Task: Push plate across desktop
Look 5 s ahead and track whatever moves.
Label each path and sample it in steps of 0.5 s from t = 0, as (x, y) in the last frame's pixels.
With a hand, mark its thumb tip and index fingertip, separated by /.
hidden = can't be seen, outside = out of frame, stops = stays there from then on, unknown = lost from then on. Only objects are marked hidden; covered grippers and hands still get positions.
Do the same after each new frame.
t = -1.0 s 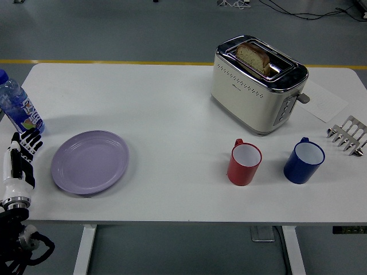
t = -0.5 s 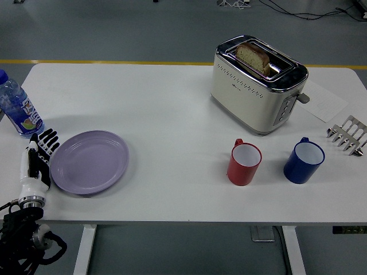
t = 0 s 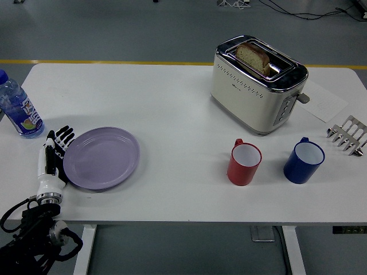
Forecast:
purple plate: (102, 158) (120, 155) (143, 156) (162, 158) (175, 161) (180, 161) stops
black and white robot hand: (52, 131)/(68, 127) (72, 128)/(87, 124) (98, 126)/(113, 123) (117, 121)/(133, 119) (132, 121)/(148, 119) (137, 116)/(154, 115) (109, 104)/(126, 100) (71, 98)/(90, 94) (36, 110)/(56, 106) (1, 121)/(20, 114) (0, 123)/(17, 116)

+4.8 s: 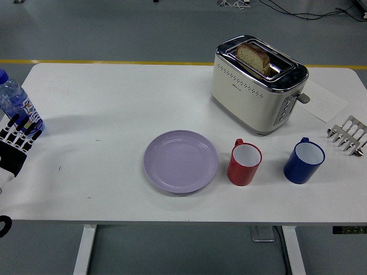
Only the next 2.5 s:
black and white robot hand: (0, 122)/(18, 115) (0, 124)/(17, 117) (2, 126)/(20, 120) (3, 129)/(23, 122) stops

